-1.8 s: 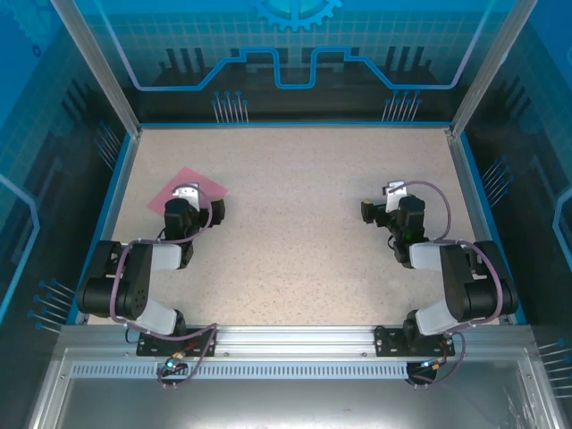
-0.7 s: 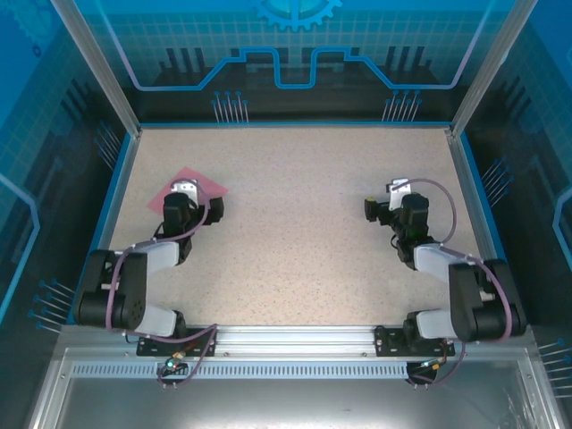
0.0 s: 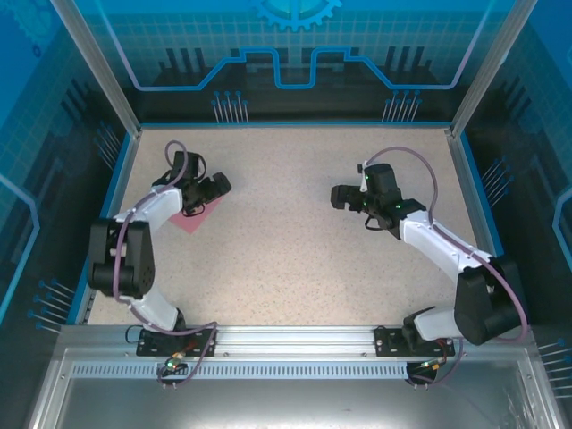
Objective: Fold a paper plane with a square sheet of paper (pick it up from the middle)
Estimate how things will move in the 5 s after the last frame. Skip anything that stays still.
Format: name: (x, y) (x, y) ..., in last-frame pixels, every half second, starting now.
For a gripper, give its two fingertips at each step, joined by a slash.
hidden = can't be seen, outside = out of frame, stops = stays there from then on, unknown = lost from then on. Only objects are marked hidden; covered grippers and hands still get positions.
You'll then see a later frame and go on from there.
pink square paper sheet: (188, 198) (188, 198) (232, 204) (256, 207) (256, 207) (265, 208) (300, 210) (321, 211) (318, 213) (315, 215) (312, 216)
robot's left gripper: (199, 202)/(224, 188) (205, 196)/(228, 181) (239, 206)/(263, 192) (269, 212)/(294, 198) (206, 215)/(227, 193) (200, 218)/(221, 197) (201, 222)/(223, 201) (204, 224)/(225, 203) (208, 226)/(228, 205) (209, 228)/(230, 207) (218, 226)/(239, 206)
robot's right gripper: (338, 193)/(367, 194) (315, 202)/(343, 203) (319, 202)/(347, 205) (322, 200)/(345, 203) (250, 204)/(269, 202) (261, 217)/(280, 213) (313, 216)/(334, 211) (299, 204)/(327, 198) (305, 215)/(332, 208) (308, 214)/(331, 208) (307, 218)/(309, 218)

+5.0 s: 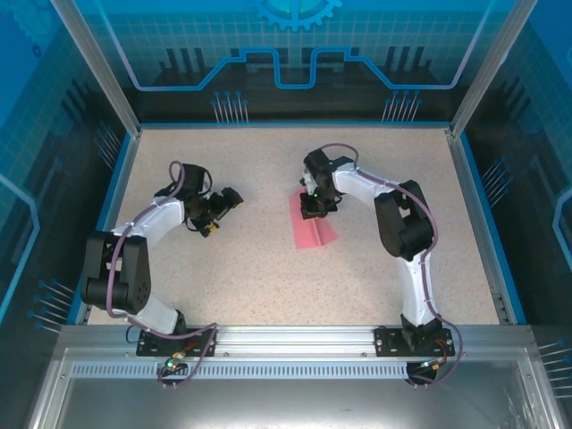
pink square paper sheet: (312, 216) (299, 223) (293, 228) (297, 229) (299, 230) (302, 233) stops
robot's left gripper: (218, 226)/(239, 206) (243, 233)/(263, 215) (256, 233)/(272, 217) (283, 231)/(288, 226) (301, 227)/(302, 226) (294, 235)/(294, 235) (290, 236)/(291, 235) (272, 225)/(279, 221) (252, 224)/(264, 216) stops
robot's right gripper: (306, 219)/(308, 218) (285, 221)/(291, 223) (295, 228)/(308, 230) (297, 225)/(310, 227) (314, 217)/(325, 222) (309, 221)/(322, 226) (305, 233)/(316, 235) (307, 235)/(317, 235) stops

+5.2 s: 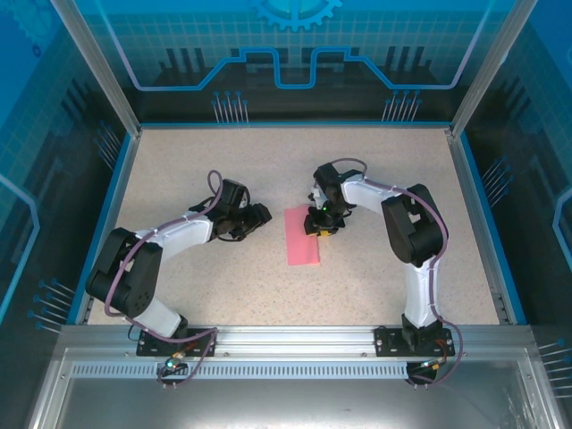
robot's left gripper: (253, 229)/(267, 219) (254, 230)/(268, 221) (263, 233)/(276, 225) (289, 233)/(294, 230) (296, 234)/(299, 232) (294, 239)/(296, 238) stops
robot's right gripper: (310, 236)/(318, 237) (310, 237)/(319, 237) (310, 238)/(319, 238) (310, 237)/(319, 238) (310, 238)/(319, 238) (310, 238)/(319, 238) (311, 230)/(323, 230) (304, 226)/(304, 226) (307, 230)/(307, 230) (329, 224)/(329, 224) (309, 233)/(309, 233)

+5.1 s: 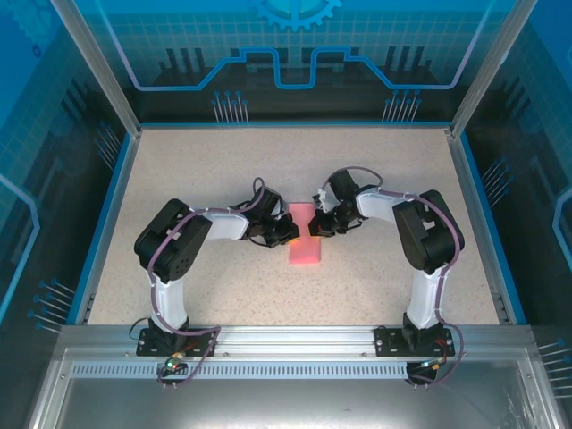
robot's left gripper: (296, 241)/(296, 241) (296, 241)/(296, 241) (296, 241)/(296, 241) (296, 241)/(296, 241) (296, 240)/(296, 240) (296, 240)/(296, 240) (296, 241)/(296, 241) (296, 241)/(296, 240) (295, 240)/(295, 240) (289, 237)/(291, 237) (268, 222)/(277, 219)
robot's right gripper: (310, 235)/(310, 235) (324, 246)/(324, 246) (308, 241)/(308, 241) (319, 258)/(319, 258) (317, 230)/(317, 230) (308, 222)/(308, 222) (322, 210)/(322, 210) (304, 203)/(304, 203) (315, 208)/(315, 208) (334, 206)/(334, 206) (303, 250)/(303, 250)

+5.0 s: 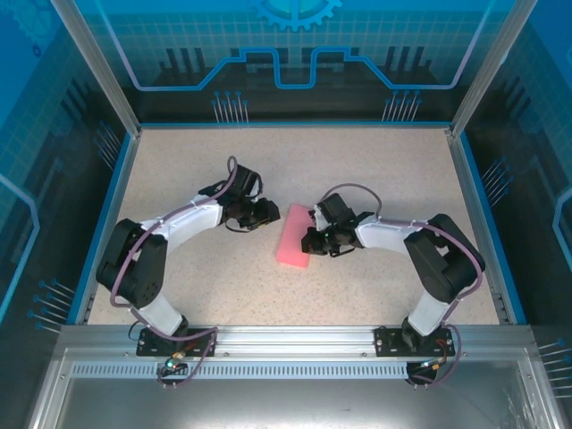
pink square paper sheet: (298, 236) (284, 234) (277, 231) (285, 231) (292, 230) stops
robot's left gripper: (268, 222)/(277, 218) (256, 241)/(264, 236) (261, 241)/(267, 237) (275, 243)/(281, 239) (293, 247)/(294, 246) (295, 247)/(295, 246) (295, 245)/(295, 245) (294, 246)/(294, 246) (293, 248)/(293, 248) stops
robot's right gripper: (303, 249)/(303, 249) (281, 252)/(281, 252) (286, 225)/(286, 225) (293, 220)/(293, 220) (309, 229)/(309, 229) (301, 234)/(301, 234) (299, 239)/(299, 239) (299, 239)/(299, 239) (298, 240)/(298, 240) (308, 236)/(308, 236) (332, 219)/(332, 219)

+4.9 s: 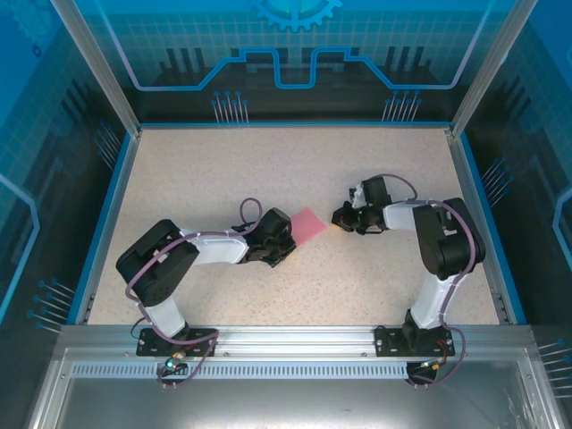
robot's left gripper: (290, 250)/(290, 250) (290, 250)/(290, 250) (289, 249)/(290, 249) (289, 246)/(289, 246) (288, 245)/(288, 245) (295, 241)/(295, 241) (291, 241)/(291, 241) (274, 248)/(274, 248) (257, 249)/(257, 249) (233, 234)/(241, 227) (202, 233)/(225, 212)
robot's right gripper: (331, 222)/(331, 222) (299, 233)/(299, 233) (324, 224)/(324, 224) (307, 223)/(307, 223) (304, 235)/(304, 235) (303, 237)/(303, 237) (304, 237)/(304, 237) (305, 237)/(305, 237) (305, 237)/(305, 237) (302, 231)/(303, 231) (262, 228)/(268, 227)

